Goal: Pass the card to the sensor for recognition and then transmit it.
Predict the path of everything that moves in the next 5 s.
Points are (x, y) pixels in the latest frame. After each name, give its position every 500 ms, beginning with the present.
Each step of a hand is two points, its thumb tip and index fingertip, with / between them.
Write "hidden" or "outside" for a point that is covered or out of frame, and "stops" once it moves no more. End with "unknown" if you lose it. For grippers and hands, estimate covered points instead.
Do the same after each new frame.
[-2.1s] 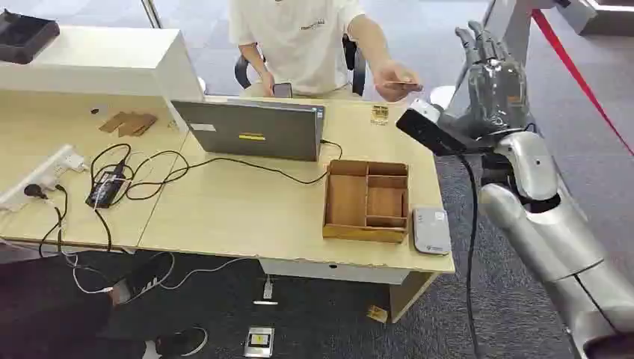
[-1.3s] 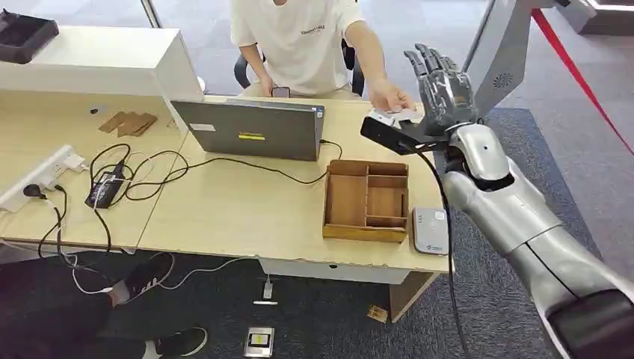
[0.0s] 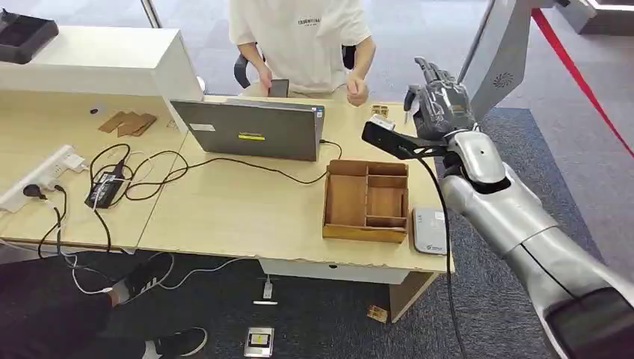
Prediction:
white printed card: (406, 115) (429, 141) (444, 163) (459, 186) (463, 204) (450, 217) (438, 229) (431, 236) (439, 218) (452, 177) (435, 138)
robot hand: (410, 111)/(407, 107) (431, 140)/(427, 134) (446, 163)/(442, 158) (461, 187)/(457, 181) (465, 207)/(460, 201) (453, 221)/(448, 214) (441, 235)/(435, 228) (434, 242)/(427, 235) (442, 222)/(437, 215) (456, 179)/(452, 172) (438, 141)/(434, 133)
human hand on the right: (354, 93)/(360, 101) (354, 103)/(358, 112) (352, 104)/(356, 112) (350, 104)/(354, 113) (348, 104)/(352, 113) (348, 105)/(352, 114) (347, 106)/(351, 115) (347, 106)/(351, 115) (348, 106)/(352, 115) (365, 110)/(373, 120) (387, 111)/(396, 122)

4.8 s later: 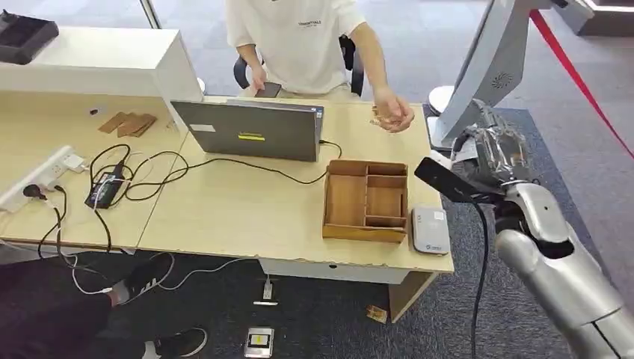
white printed card: (455, 154) (405, 115) (383, 107) (357, 119) (343, 115) stops
robot hand: (459, 157)/(455, 150) (407, 118)/(402, 108) (389, 125)/(382, 80) (386, 133)/(374, 74) (395, 156)/(390, 89) (411, 195)/(410, 126) (414, 222)/(412, 155) (410, 232)/(406, 169) (408, 237)/(406, 178) (407, 245)/(404, 189) (406, 254)/(405, 201)
human hand on the right: (387, 117)/(402, 128) (387, 101)/(387, 114) (381, 101)/(377, 119) (356, 110)/(357, 122) (340, 103)/(345, 110) (334, 99)/(342, 104) stops

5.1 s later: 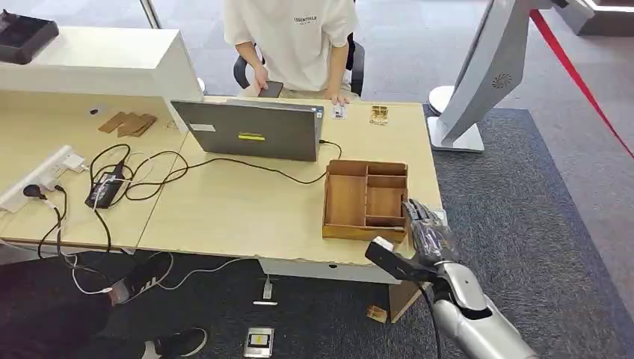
robot hand: (406, 256)/(405, 203) (404, 242)/(401, 186) (401, 241)/(396, 187) (398, 240)/(391, 188) (397, 243)/(390, 192) (396, 246)/(389, 195) (396, 247)/(388, 195) (395, 249)/(387, 197) (393, 249)/(385, 196) (393, 249)/(384, 195) (389, 249)/(379, 194)

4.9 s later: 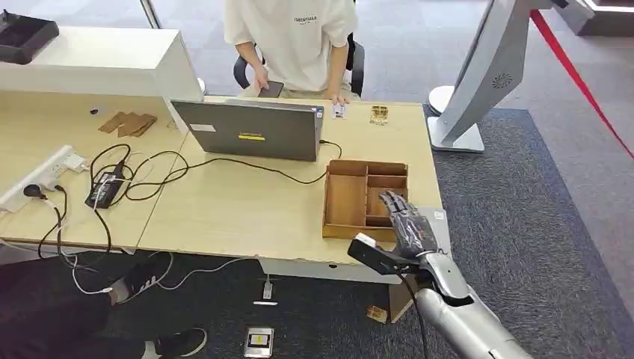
thin white card: hidden hidden hidden (377, 224) (377, 225) (379, 224) (400, 172) (414, 144) (404, 110) (388, 87) (384, 66)
robot hand: (389, 249)/(379, 194) (387, 248)/(377, 194) (387, 248)/(377, 194) (380, 234)/(374, 227) (380, 235)/(375, 229) (382, 233)/(377, 228) (409, 171)/(402, 166) (425, 142)/(416, 138) (416, 108)/(407, 105) (398, 85)/(390, 82) (386, 99)/(386, 63)
human hand on the right: (333, 100)/(342, 105) (333, 100)/(342, 105) (333, 100)/(342, 105) (333, 100)/(342, 105) (333, 100)/(342, 105) (329, 97)/(338, 101) (345, 87)/(349, 102) (384, 105)/(399, 130) (391, 102)/(401, 114) (385, 82)/(390, 94) (383, 68)/(394, 62)

